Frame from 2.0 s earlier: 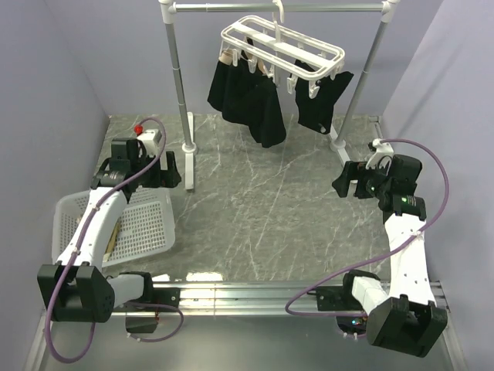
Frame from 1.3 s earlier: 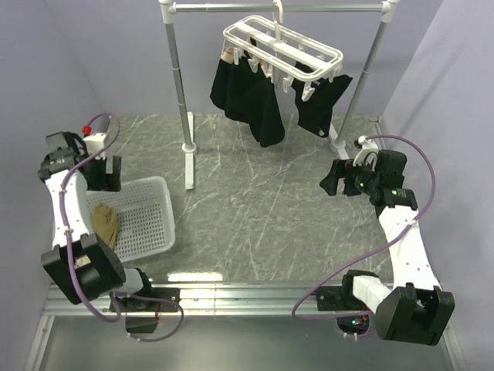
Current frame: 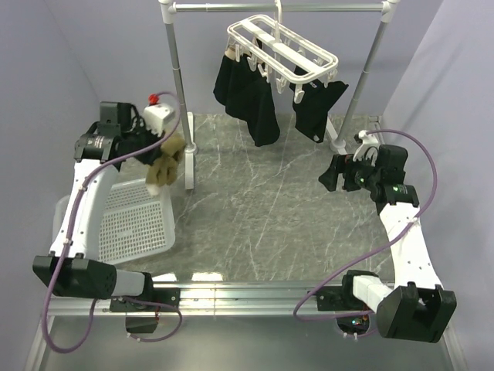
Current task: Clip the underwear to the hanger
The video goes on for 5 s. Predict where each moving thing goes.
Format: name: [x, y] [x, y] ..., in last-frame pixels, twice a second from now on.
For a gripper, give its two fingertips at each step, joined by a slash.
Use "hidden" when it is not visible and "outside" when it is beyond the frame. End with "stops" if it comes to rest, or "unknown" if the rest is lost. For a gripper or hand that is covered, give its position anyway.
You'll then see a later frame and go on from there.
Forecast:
tan underwear with cream waistband: [164, 162] [233, 223] [273, 244] [266, 236] [266, 236] [266, 234] [262, 227] [256, 227] [261, 230] [261, 229] [262, 226]
robot's left gripper: [162, 154]/[162, 154] [235, 209]/[235, 209] [263, 219]/[261, 244] [202, 163]/[218, 186] [174, 180]/[194, 190] [176, 180]/[197, 188] [178, 177]/[198, 183] [183, 177]/[201, 185] [228, 198]/[239, 213] [269, 198]/[275, 212] [266, 206]/[266, 206]
robot's right gripper: [320, 178]/[341, 175] [322, 173]/[344, 171] [322, 176]/[342, 172] [268, 203]/[277, 194] [252, 221]/[263, 210] [252, 223]/[253, 223] [252, 182]/[252, 182] [266, 253]/[266, 253] [291, 205]/[298, 200] [301, 207]/[308, 205] [299, 207]/[306, 206]

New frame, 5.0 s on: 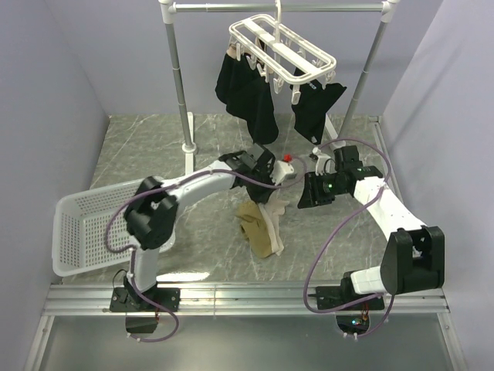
tan underwear with cream waistband: [262, 226] [266, 194] [259, 221] [260, 218] [261, 221] [269, 219] [258, 234] [255, 227] [253, 218] [250, 207] [249, 205]
robot's left gripper: [267, 202]/[267, 202] [267, 180]/[267, 180] [261, 195]/[261, 195] [263, 193]/[263, 193] [252, 204]/[253, 209] [244, 177]/[247, 189] [257, 186]/[254, 206] [263, 203]/[263, 203] [259, 193]/[259, 193] [252, 178]/[252, 178] [251, 177]/[251, 177]
robot's right gripper: [298, 206]/[305, 205] [289, 199]/[296, 198] [285, 191]/[290, 189] [274, 203]/[281, 199] [278, 194]/[278, 194] [273, 190]/[273, 190] [263, 205]/[263, 205] [262, 204]/[262, 204] [287, 201]/[295, 188] [279, 216]/[286, 213] [263, 214]/[269, 210]

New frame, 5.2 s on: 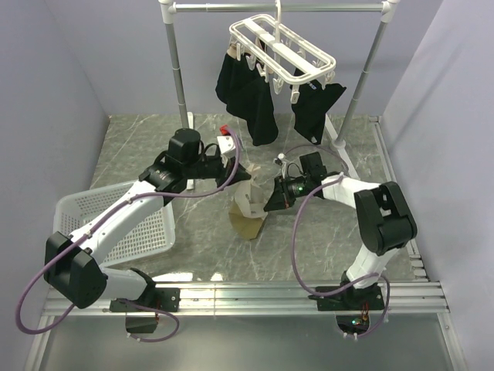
tan underwear with cream waistband: [249, 204] [254, 193] [259, 229] [267, 247] [267, 247] [267, 247] [266, 234] [267, 194] [271, 197] [274, 223] [275, 224]
robot's left gripper: [250, 175]/[250, 175] [223, 163]/[224, 163] [217, 184]/[224, 190] [215, 174]/[226, 180] [212, 219]/[225, 224] [217, 228]/[227, 229] [225, 222]/[225, 222] [216, 165]/[216, 165] [212, 178]/[212, 178] [230, 196]/[230, 196] [237, 186]/[238, 187]
robot's right gripper: [264, 208]/[264, 208] [294, 192]/[294, 192] [306, 207]/[306, 207] [305, 204]/[314, 200] [298, 215]/[305, 214] [293, 215]/[301, 214] [294, 209]/[294, 209] [316, 170]/[316, 170] [325, 180]/[325, 180] [314, 194]/[314, 194] [309, 188]/[309, 188]

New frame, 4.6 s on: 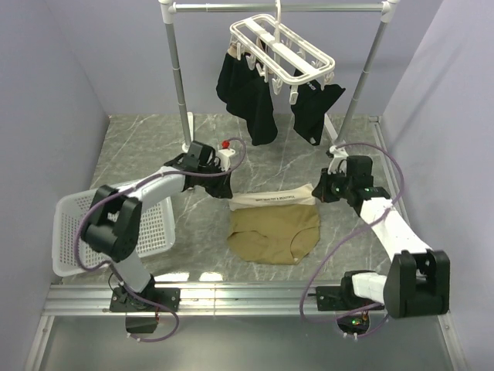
white clip hanger: [282, 49] [282, 49] [282, 49] [282, 49] [282, 49] [282, 49] [280, 48] [274, 48] [266, 49] stops
black underwear with beige waistband: [249, 95] [249, 95] [249, 95] [249, 95] [252, 94] [247, 94] [249, 94] [244, 96] [235, 97] stops
black underwear: [316, 107] [316, 107] [316, 107] [316, 107] [316, 107] [316, 106] [313, 106] [316, 99] [305, 95] stops
robot's left gripper: [232, 196]/[232, 196] [236, 181]/[241, 184] [221, 155]/[232, 169] [255, 104]/[266, 118] [275, 86]/[286, 97] [280, 86]/[283, 89] [282, 90]/[284, 93] [284, 90]/[287, 93] [284, 91]/[286, 94] [282, 92]/[290, 104] [243, 142]/[256, 154]
robot's right gripper: [313, 193]/[313, 193] [306, 184]/[312, 184] [322, 159]/[336, 157] [325, 124]/[341, 118] [297, 112]/[311, 103] [285, 103]/[298, 95] [273, 97]/[292, 88] [276, 88]/[298, 82] [276, 84]/[286, 81] [283, 81]/[284, 81] [287, 79]/[289, 78]

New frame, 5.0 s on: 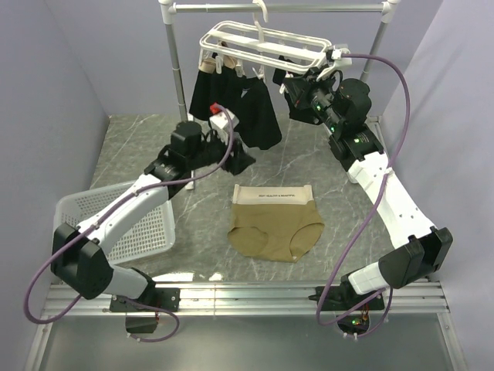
tan underwear with cream waistband: [276, 223] [276, 223] [276, 223] [281, 223] [280, 220] [273, 205] [268, 179] [270, 156] [268, 146] [271, 138] [270, 137]
white clip hanger: [265, 47] [266, 48] [265, 48] [266, 48] [266, 48] [269, 49] [273, 50] [280, 51] stops
black underwear with beige waistband: [236, 99] [238, 98] [235, 98] [236, 97] [237, 97] [238, 97] [241, 98] [247, 97] stops
black underwear: [306, 91] [306, 93] [305, 93] [305, 94] [305, 94] [308, 94] [310, 97] [316, 101] stops
robot's left gripper: [242, 148]/[255, 160] [230, 207]/[247, 209] [235, 202]/[253, 202] [256, 200]/[272, 203] [262, 197]/[262, 197] [261, 180]/[261, 180] [267, 152]/[267, 152] [272, 127]/[272, 127] [265, 119]/[265, 119] [267, 108]/[267, 108] [265, 105]/[265, 105]

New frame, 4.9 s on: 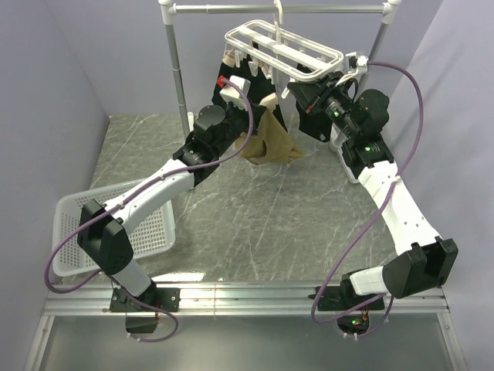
tan underwear with cream waistband: [269, 137] [271, 135] [274, 133] [277, 132] [278, 130] [279, 129] stops
white clip hanger: [283, 51] [279, 50] [275, 49] [272, 49] stops
black underwear with beige waistband: [249, 97] [242, 96] [240, 96] [236, 95] stops
black underwear: [318, 103] [315, 100] [311, 99] [309, 98] [309, 96] [310, 95] [312, 94] [311, 93] [312, 91] stops
robot's left gripper: [265, 107]/[265, 107] [269, 104]/[269, 104] [274, 106]/[274, 106] [277, 102]/[277, 102] [279, 103]/[279, 103] [280, 99]/[280, 99] [281, 98]/[281, 98] [282, 95]/[282, 95] stops
robot's right gripper: [290, 83]/[292, 83] [287, 84]/[289, 83] [286, 83]/[287, 83] [284, 83]/[286, 83] [284, 82]/[285, 82] [284, 79]/[286, 79] [283, 77]/[287, 77] [282, 75]/[288, 75] [281, 75]/[289, 76] [278, 77]/[292, 78] [280, 87]/[296, 86]

